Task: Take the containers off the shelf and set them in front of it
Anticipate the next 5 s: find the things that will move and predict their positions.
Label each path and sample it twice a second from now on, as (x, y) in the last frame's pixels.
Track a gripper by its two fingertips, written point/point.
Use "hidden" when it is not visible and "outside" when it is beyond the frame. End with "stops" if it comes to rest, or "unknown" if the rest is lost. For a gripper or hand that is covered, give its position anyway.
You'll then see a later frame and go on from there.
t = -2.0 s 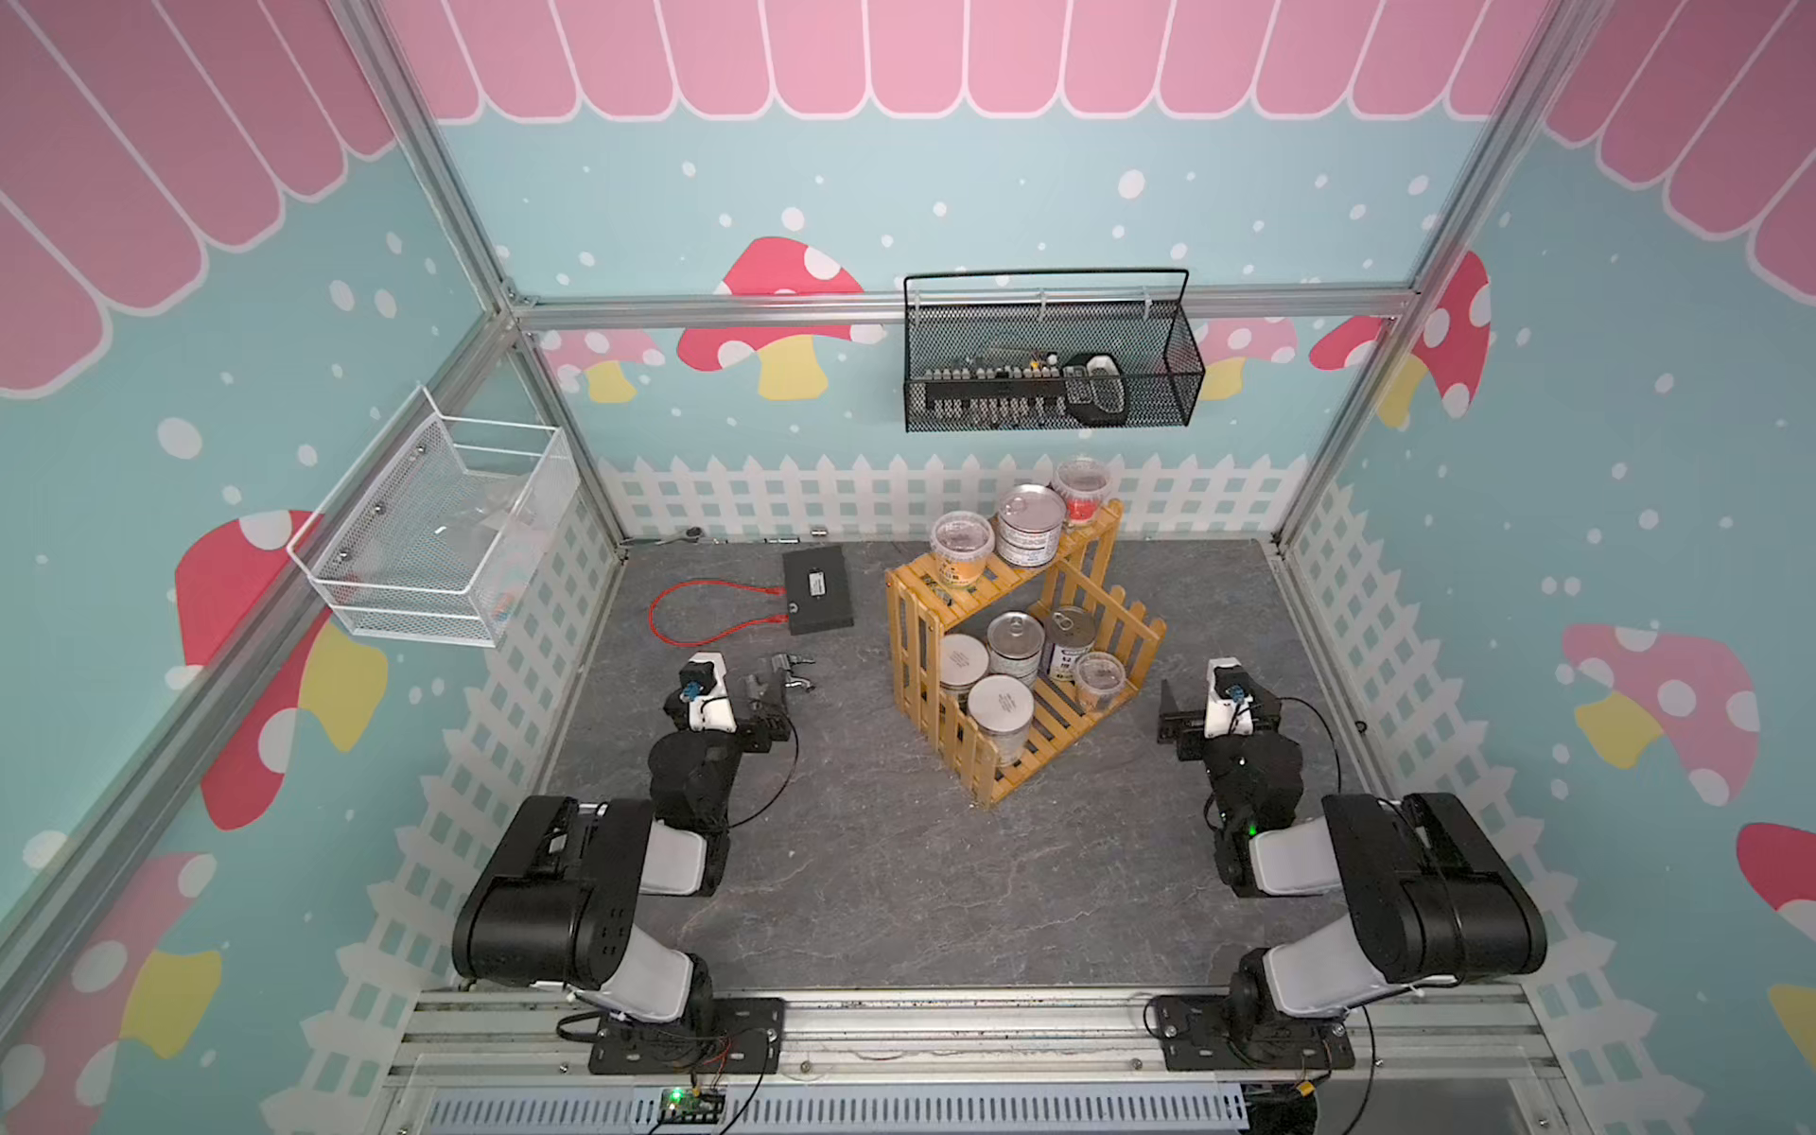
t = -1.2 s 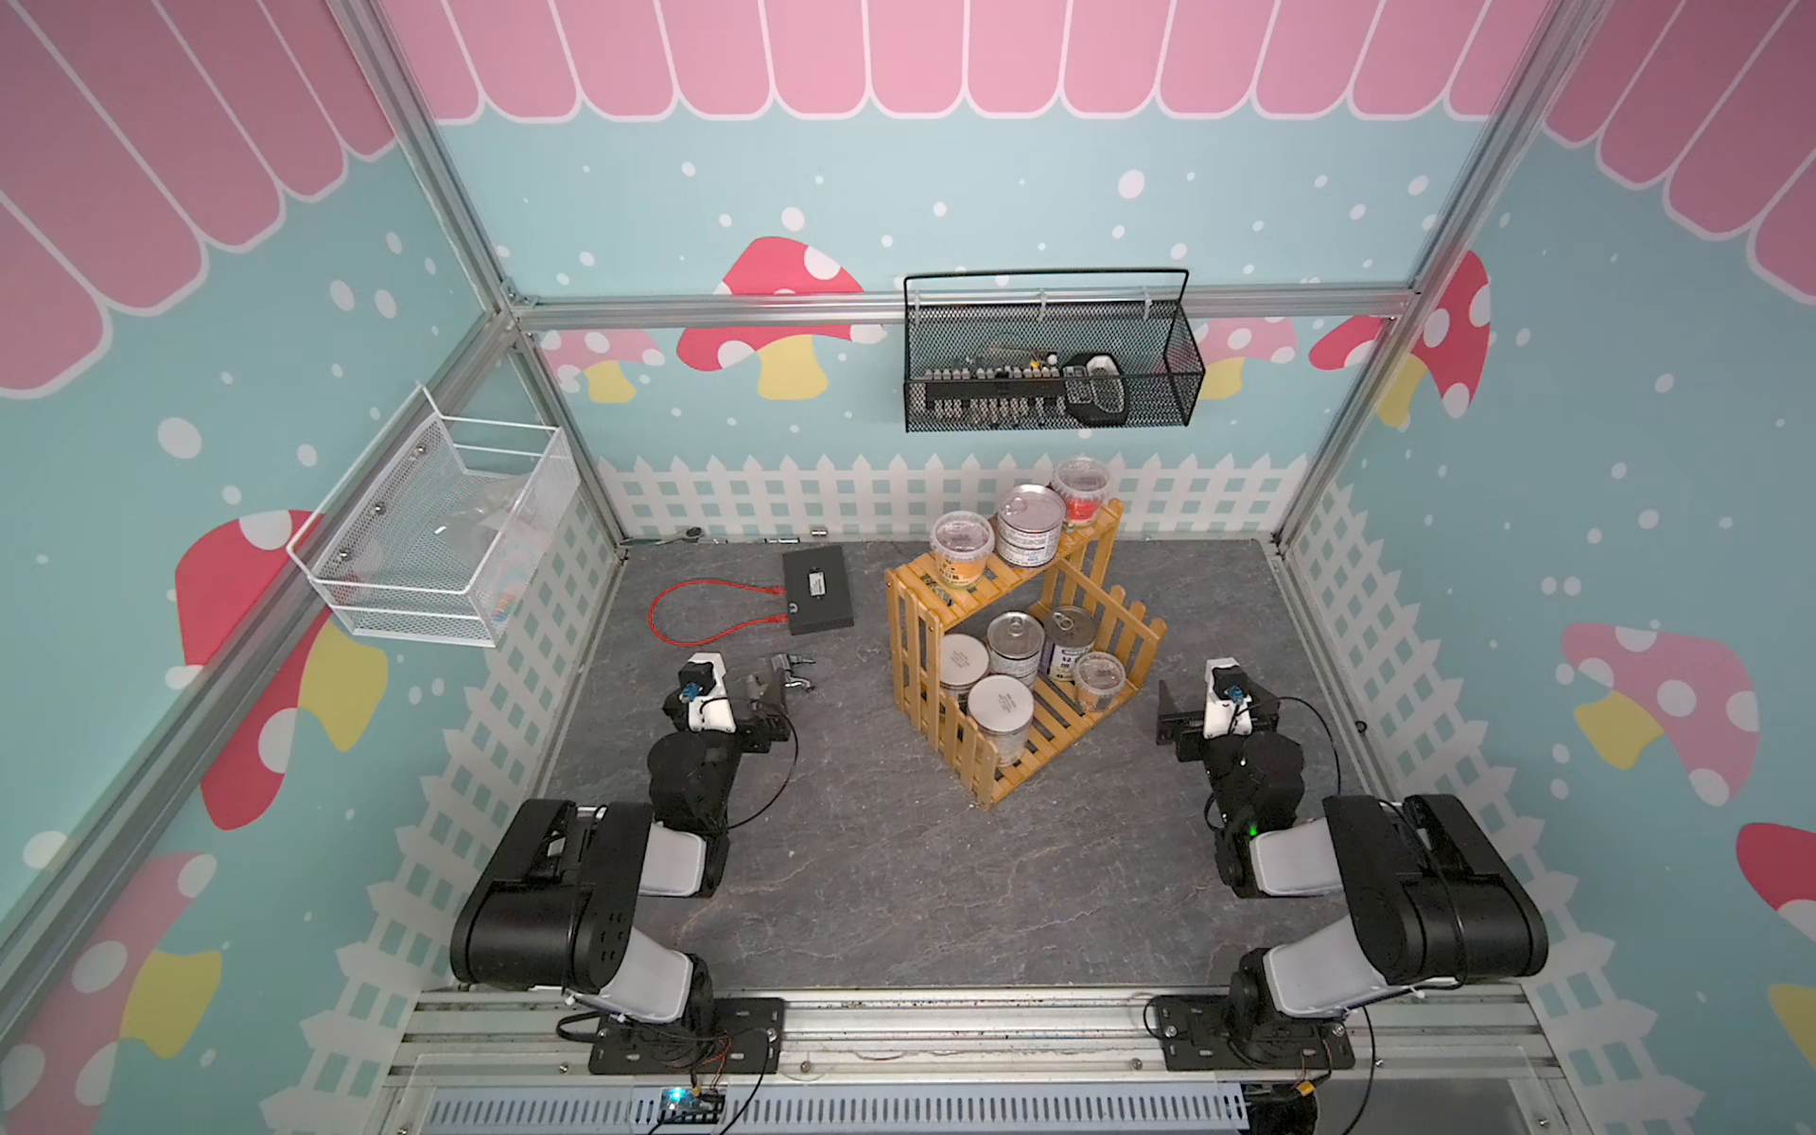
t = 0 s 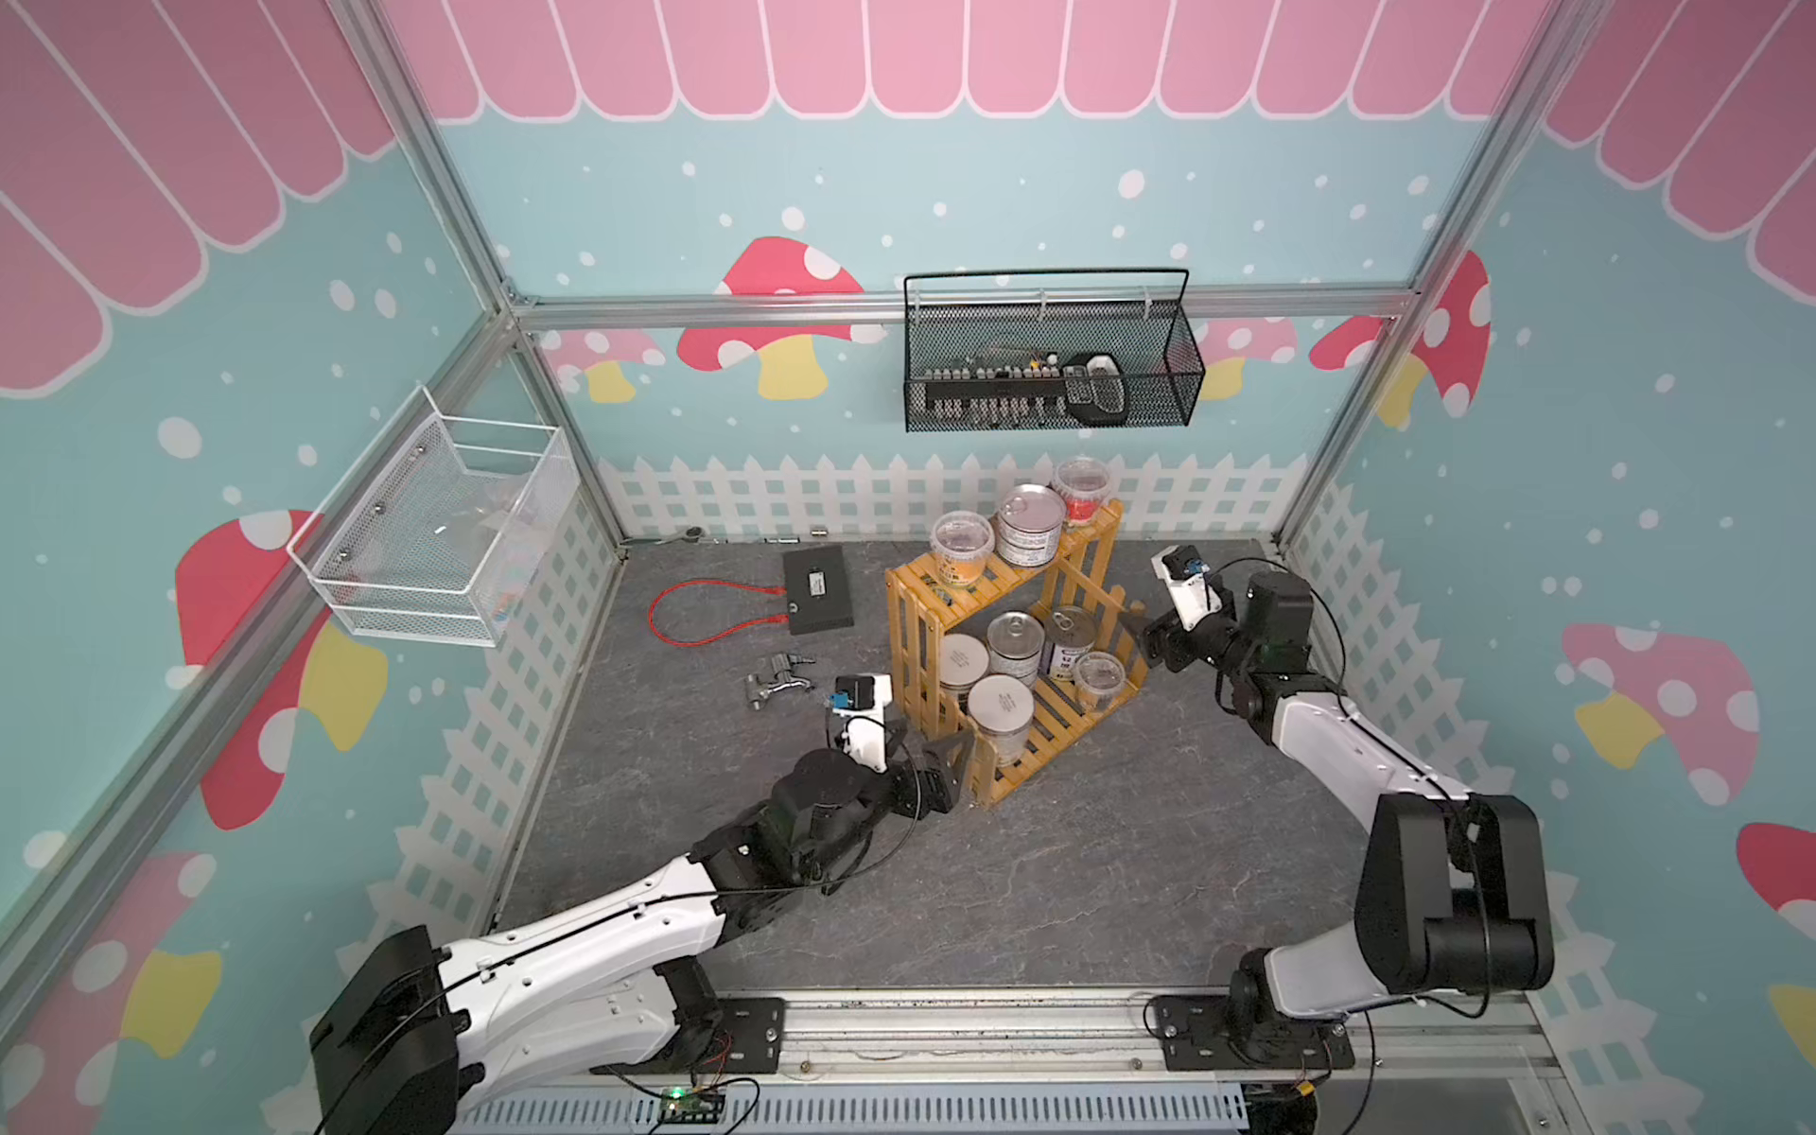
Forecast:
wooden two-tier shelf: (1016, 647) (1013, 644) (1016, 650) (1021, 653) (1013, 644) (996, 636) (985, 633) stops
plastic tub with orange label: (962, 548) (962, 548) (965, 550) (970, 539) (955, 523) (939, 514) (925, 511) stops
plastic tub with red label: (1081, 491) (1081, 491) (1090, 499) (1112, 514) (1103, 516) (1087, 516) (1073, 522) stops
small clear plastic tub: (1098, 681) (1098, 681) (1101, 687) (1104, 707) (1079, 713) (1053, 718) (1036, 721) stops
white-lidded can: (999, 715) (999, 715) (999, 718) (987, 715) (963, 702) (939, 692) (922, 690) stops
white-lidded can: (959, 670) (959, 670) (962, 670) (962, 661) (948, 645) (934, 633) (922, 633) stops
tall silver can: (1013, 653) (1013, 653) (1016, 655) (1021, 661) (1006, 657) (990, 653) (979, 653) stops
dark-labelled can: (1067, 644) (1067, 644) (1073, 650) (1084, 661) (1073, 666) (1056, 670) (1041, 672) stops
robot's left gripper: (908, 724)/(971, 735) (958, 739)/(1015, 741) (972, 739)/(1002, 738) (956, 730)/(973, 730) (919, 705)/(929, 704) (888, 687)/(896, 687) (869, 684)/(876, 684) (865, 681)/(873, 681) (864, 655)/(897, 658) (861, 553)/(926, 575) (901, 509)/(971, 539)
robot's right gripper: (1121, 615)/(1169, 584) (1123, 618)/(1143, 603) (1133, 626)/(1140, 621) (1143, 651)/(1151, 648) (1125, 663)/(1134, 661) (1101, 672)/(1110, 671) (1086, 678)/(1095, 677) (1078, 679)/(1094, 677) (1065, 665)/(1097, 657) (1055, 659)/(1119, 625) (1068, 643)/(1140, 596)

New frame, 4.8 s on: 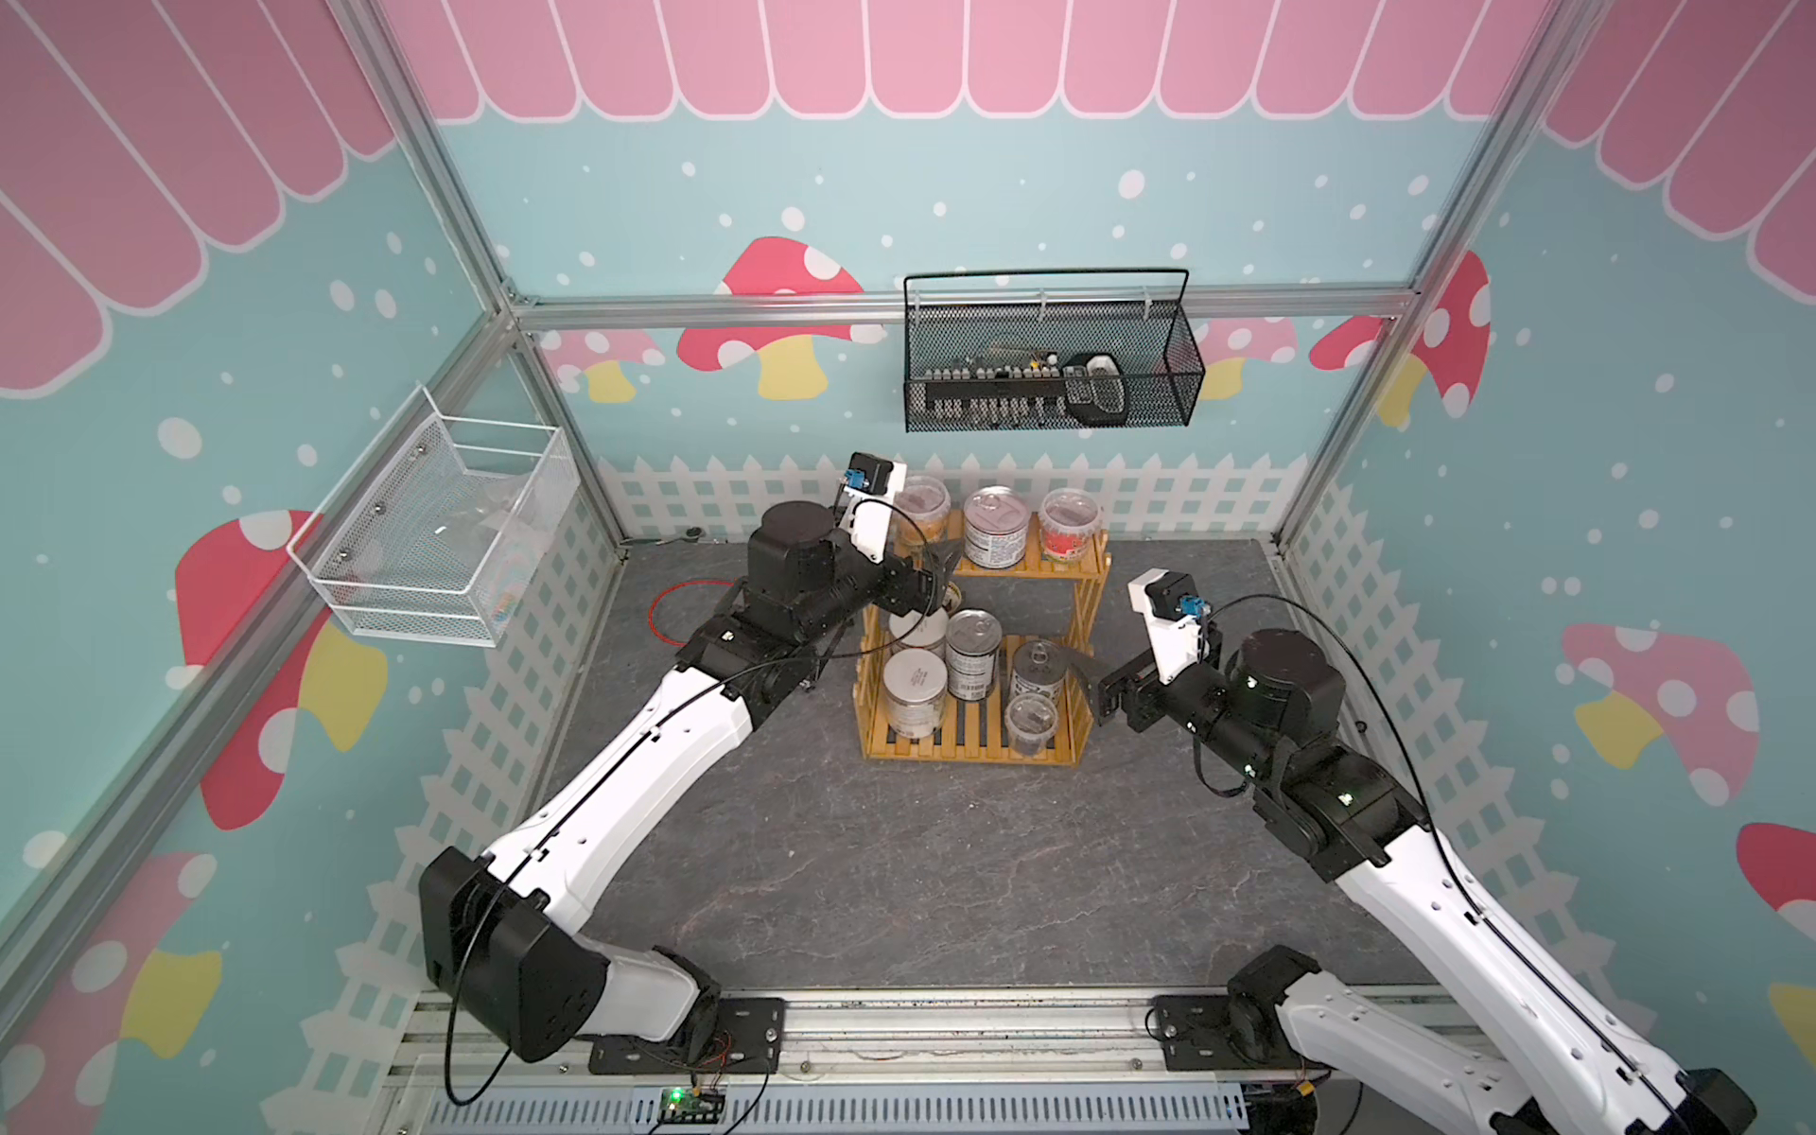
plastic tub with orange label: (919, 511) (919, 511) (919, 511) (919, 511) (919, 509) (919, 499) (935, 613) (942, 751) (902, 812) (884, 807) (882, 806)
robot's left gripper: (891, 515)/(962, 545) (891, 497)/(961, 525) (885, 484)/(953, 510) (899, 485)/(960, 509) (900, 481)/(946, 499) (899, 476)/(945, 494) (902, 527)/(949, 551) (926, 738)/(966, 771) (883, 798)/(926, 820) (856, 790)/(902, 802) (845, 786)/(913, 801)
robot's right gripper: (1065, 648)/(1136, 603) (1072, 641)/(1144, 593) (1071, 637)/(1143, 589) (1067, 637)/(1137, 589) (1066, 635)/(1135, 587) (1064, 633)/(1133, 584) (1063, 634)/(1131, 584) (1048, 676)/(1103, 615) (1037, 717)/(1084, 652) stops

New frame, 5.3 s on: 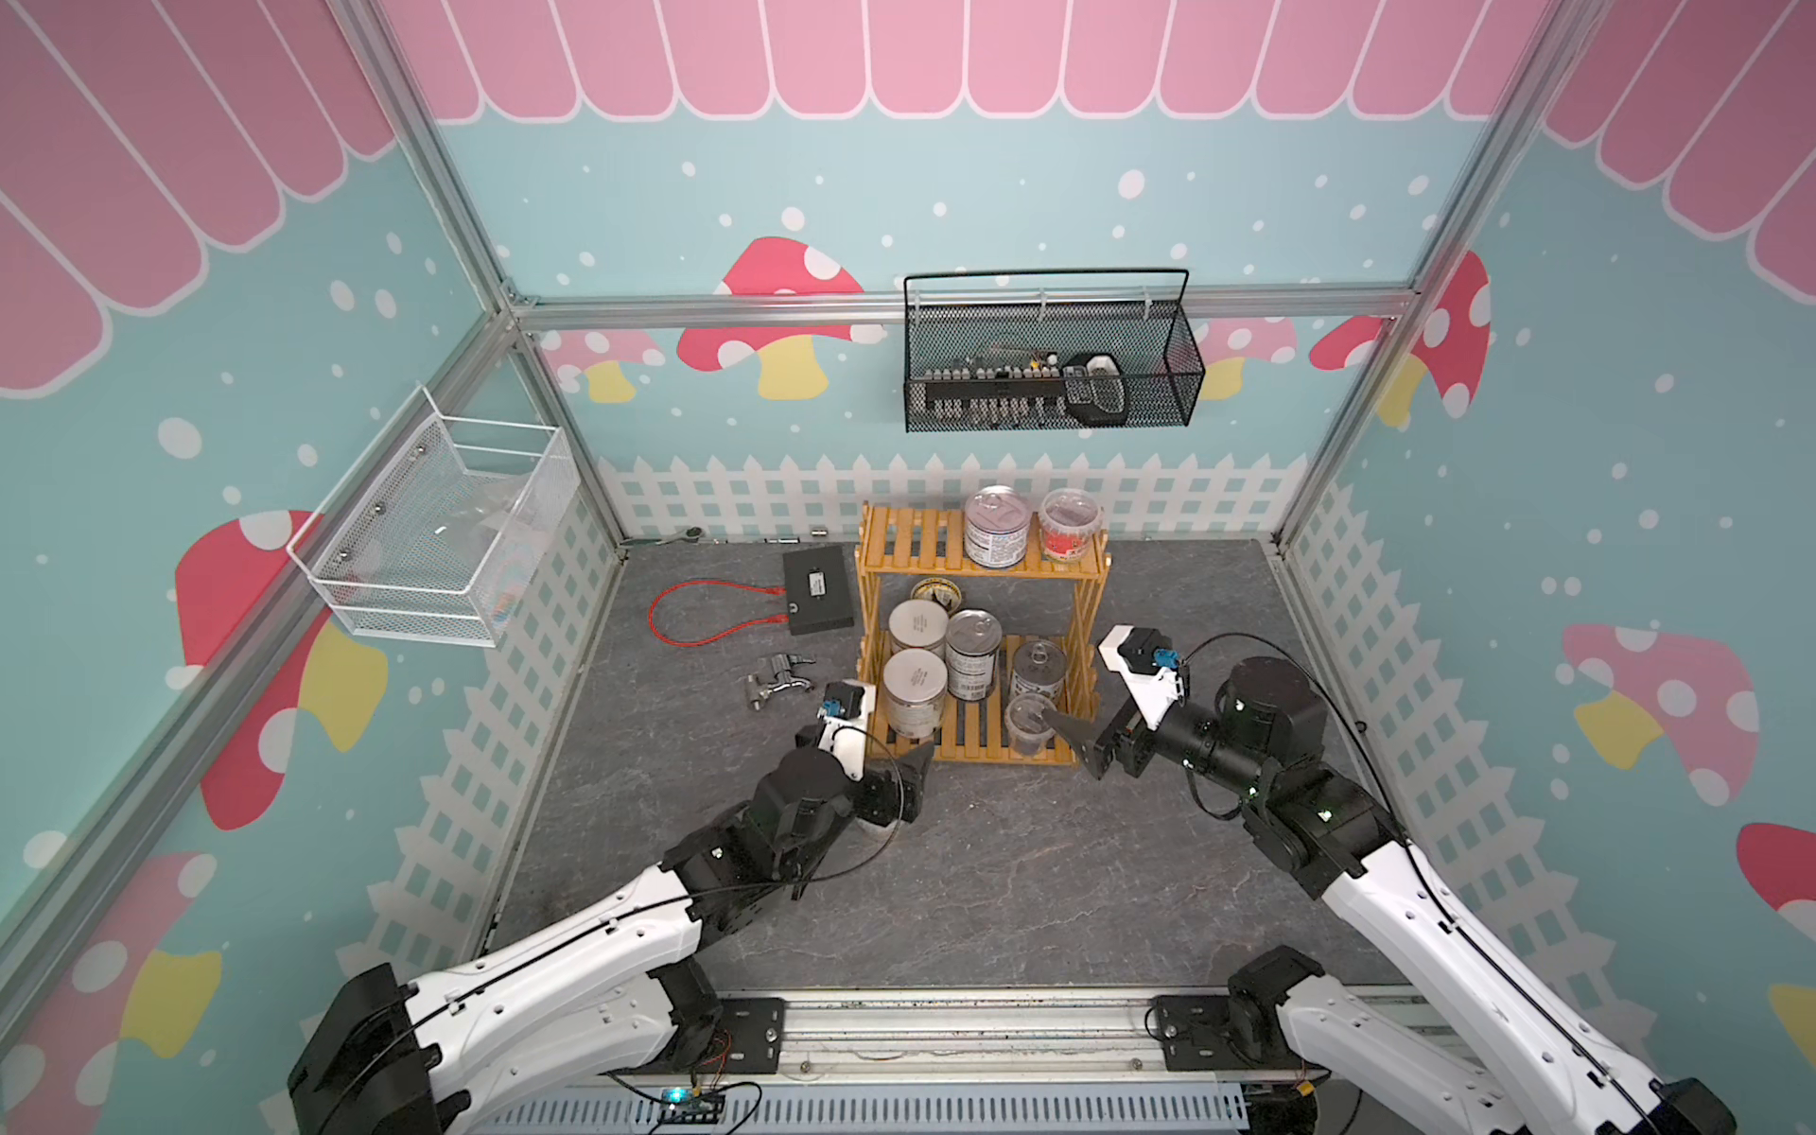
wide silver can: (996, 525) (996, 525) (997, 526) (997, 526) (1009, 600) (998, 744) (970, 810) stops
robot's left gripper: (858, 722)/(931, 746) (936, 544)/(1011, 587) (964, 509)/(1032, 547) (981, 496)/(1028, 521) (978, 528)/(1028, 560) (973, 750)/(1019, 790) (943, 789)/(993, 813) (962, 779)/(1012, 800) (959, 778)/(1017, 802) (950, 760)/(1017, 788) (914, 683)/(982, 716)
robot's right gripper: (1045, 711)/(1097, 647) (1065, 665)/(1129, 607) (1081, 643)/(1149, 591) (1084, 641)/(1151, 590) (1082, 642)/(1149, 591) (1084, 641)/(1150, 590) (1079, 649)/(1143, 597) (1079, 650)/(1143, 598) (1079, 653)/(1142, 602) (1077, 649)/(1139, 596) (1061, 558)/(1128, 511)

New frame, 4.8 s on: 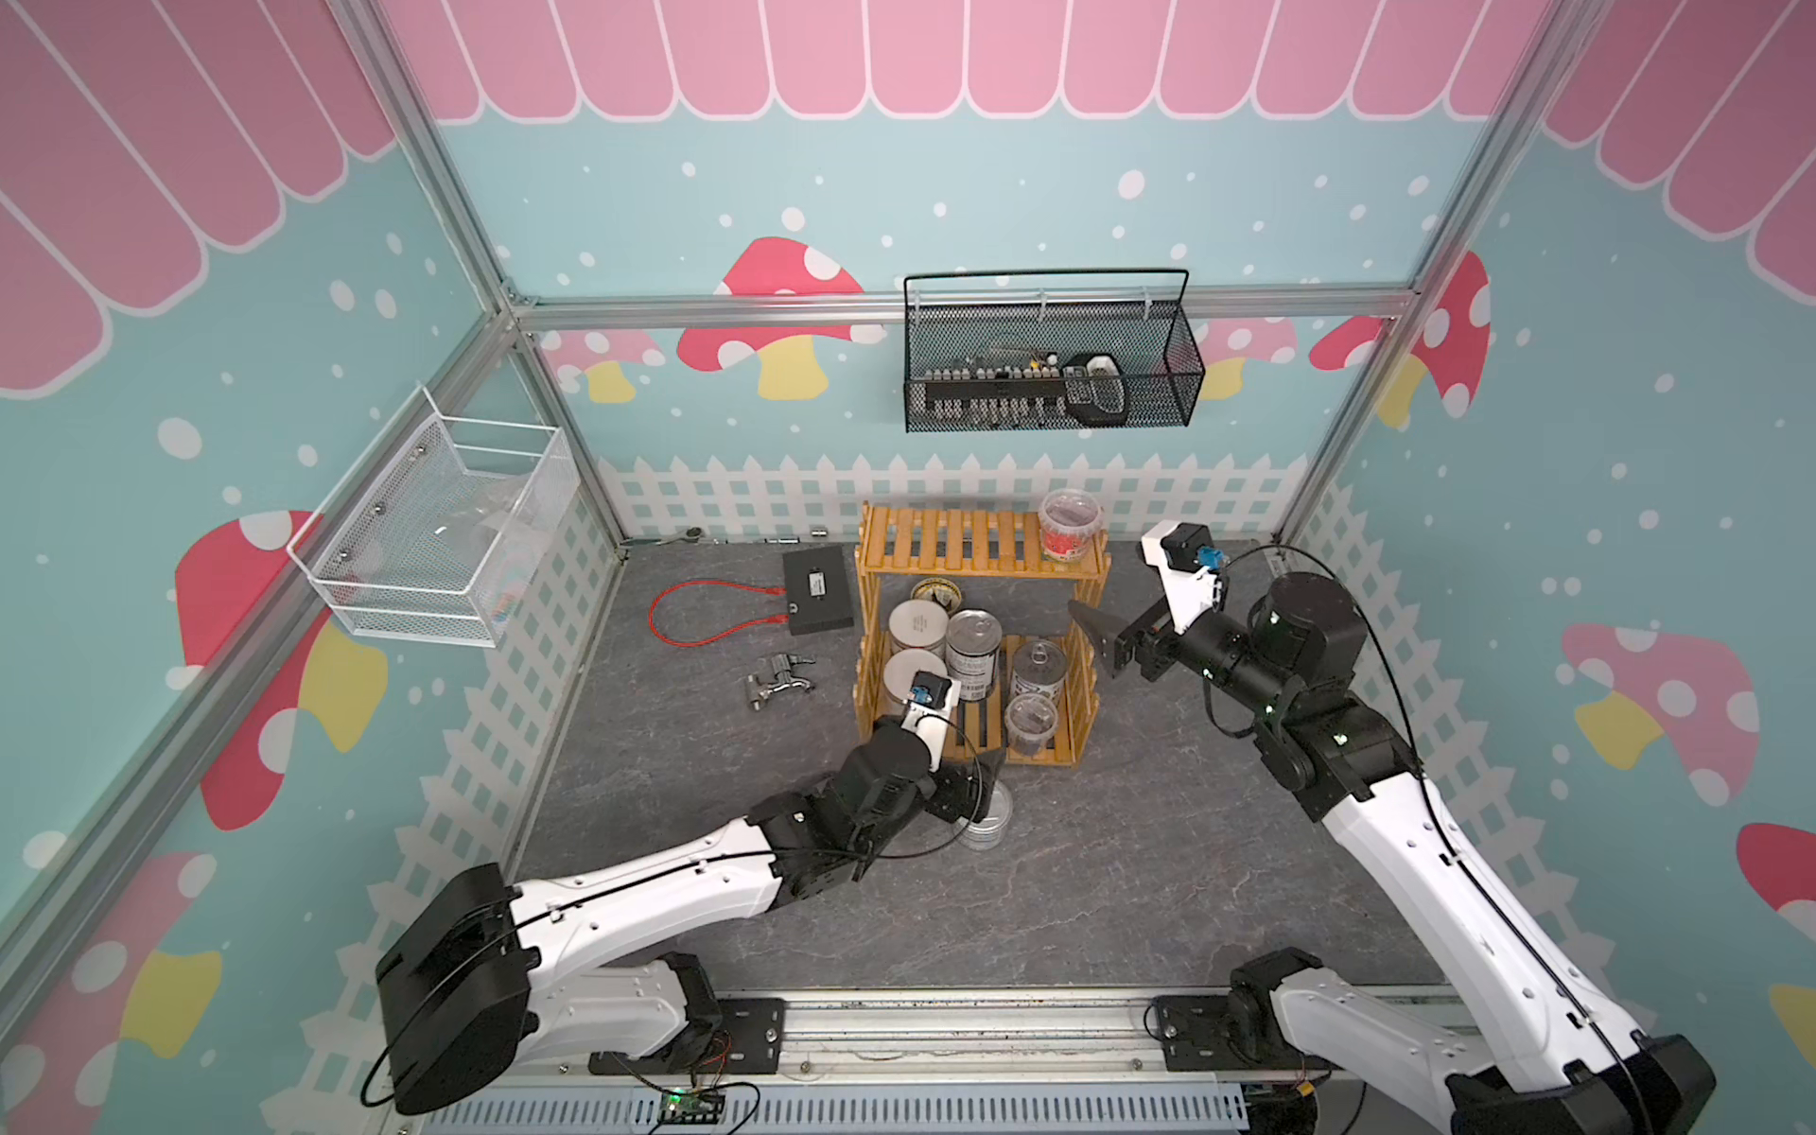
plastic tub with red label: (1067, 525) (1067, 525) (1068, 524) (1070, 522) (1075, 527) (1057, 681) (1056, 803) stops
robot's left gripper: (932, 722)/(1003, 752) (900, 668)/(964, 701) (905, 667)/(966, 702) (903, 661)/(962, 696) (904, 662)/(961, 698) (898, 658)/(955, 692) (893, 667)/(949, 698) stops
robot's right gripper: (1072, 602)/(1136, 550) (1050, 531)/(1116, 491) (1046, 520)/(1105, 486) (1045, 515)/(1094, 487) (1049, 521)/(1090, 491) (1037, 684)/(1069, 636) (1035, 804)/(1065, 767) (1040, 816)/(1077, 790) (1040, 800)/(1081, 777) (1034, 803)/(1087, 772) (1010, 748)/(1073, 716)

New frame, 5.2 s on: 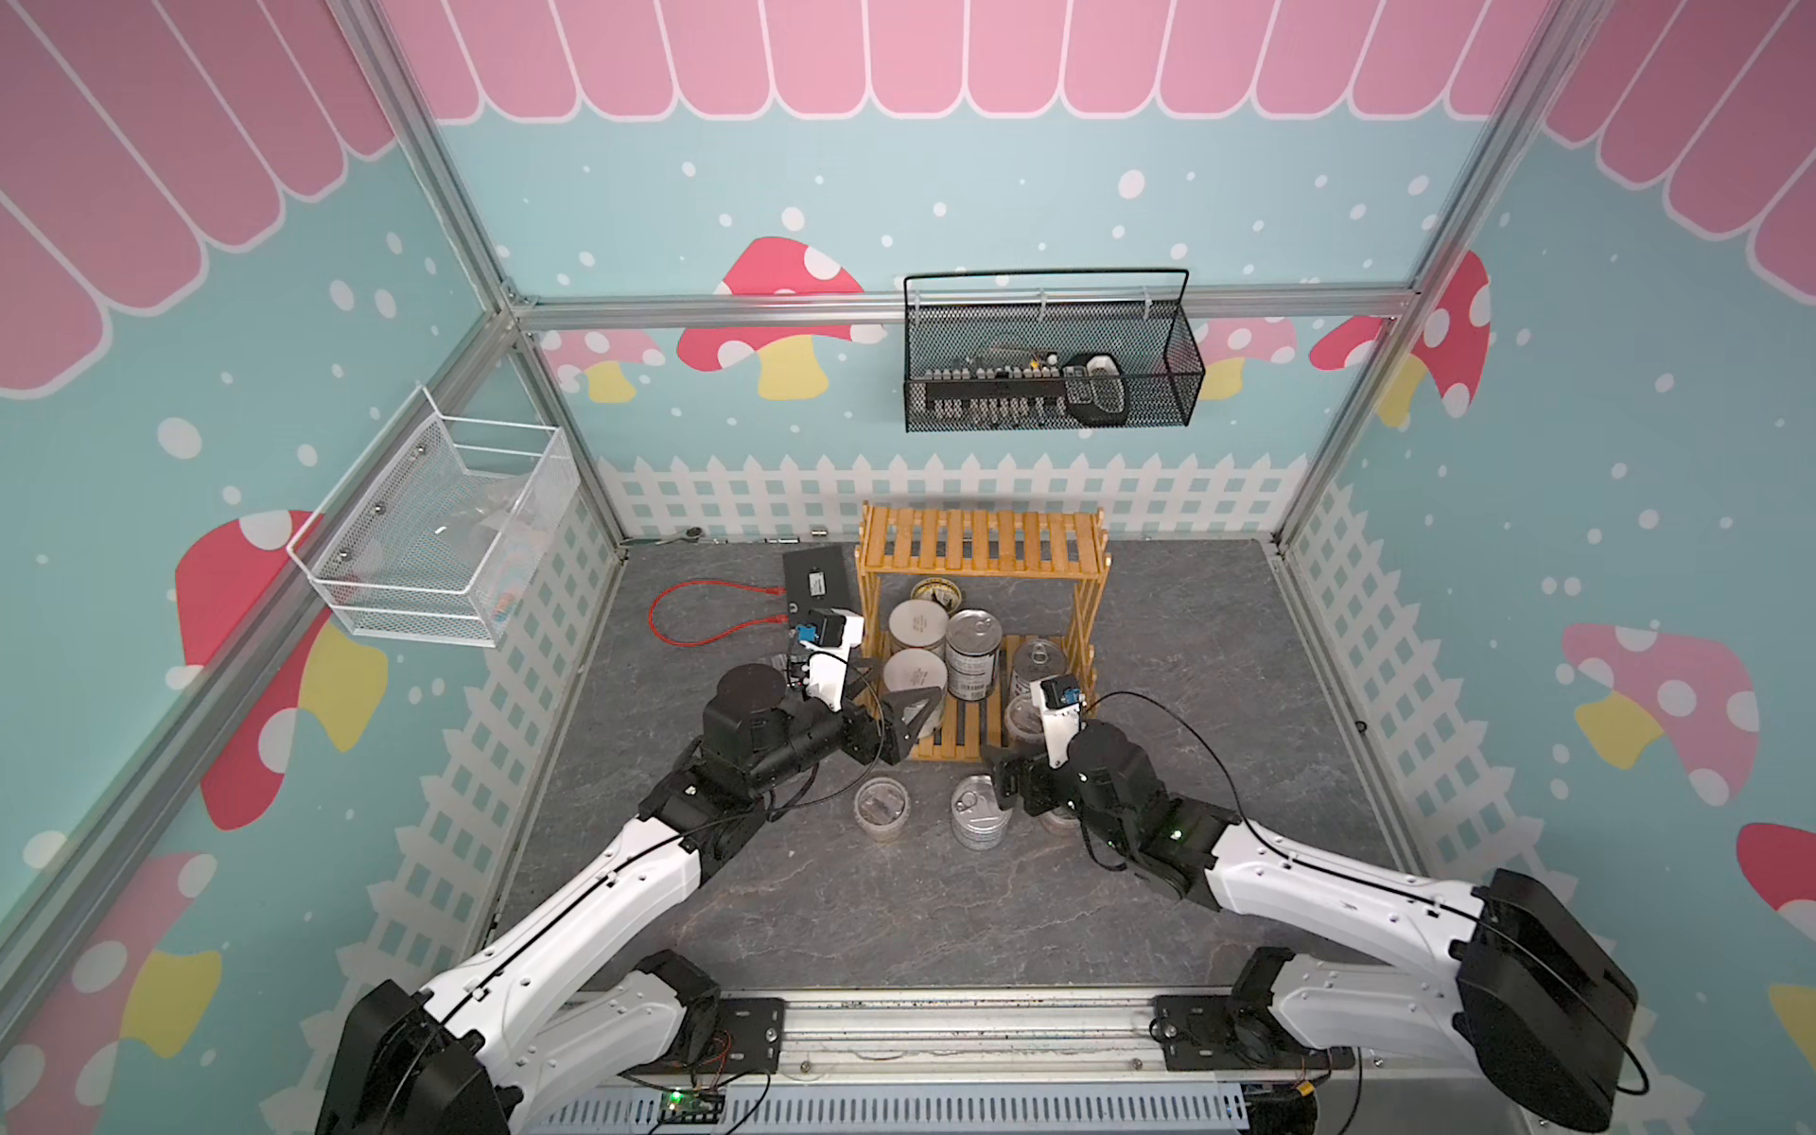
robot's right gripper: (984, 748)/(1049, 726) (978, 719)/(1048, 726) (981, 717)/(1053, 726) (991, 710)/(1064, 720) (997, 720)/(1064, 730) (1001, 707)/(1052, 715) (995, 703)/(1045, 706) (943, 731)/(995, 716) (1052, 788)/(1108, 783) (1111, 794)/(1168, 803) (1071, 774)/(1126, 776)

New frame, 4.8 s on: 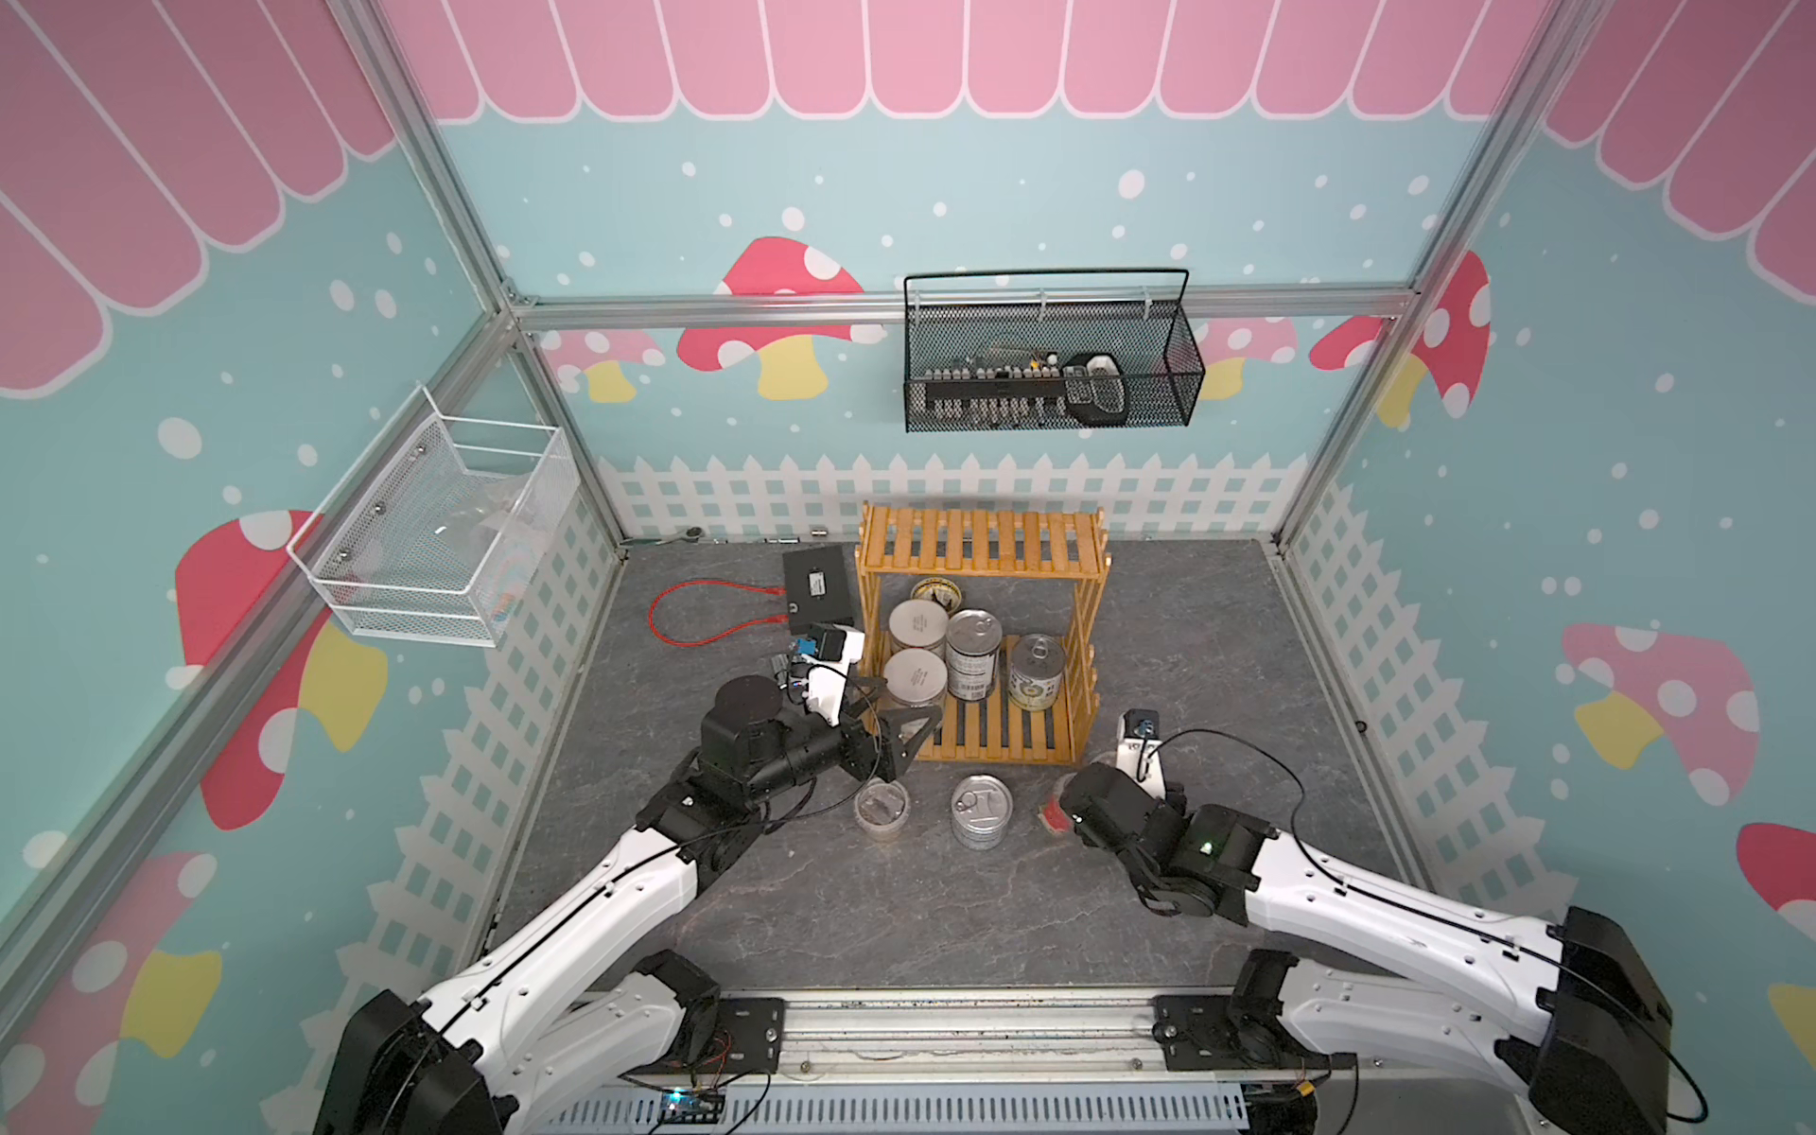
robot's right gripper: (1087, 782)/(1143, 787) (1057, 766)/(1112, 765) (1106, 771)/(1161, 778) (1105, 788)/(1163, 798) (1109, 792)/(1177, 805) (1108, 788)/(1184, 800) (1019, 793)/(1089, 780) (1002, 807)/(1067, 790) (1009, 799)/(1069, 788) stops

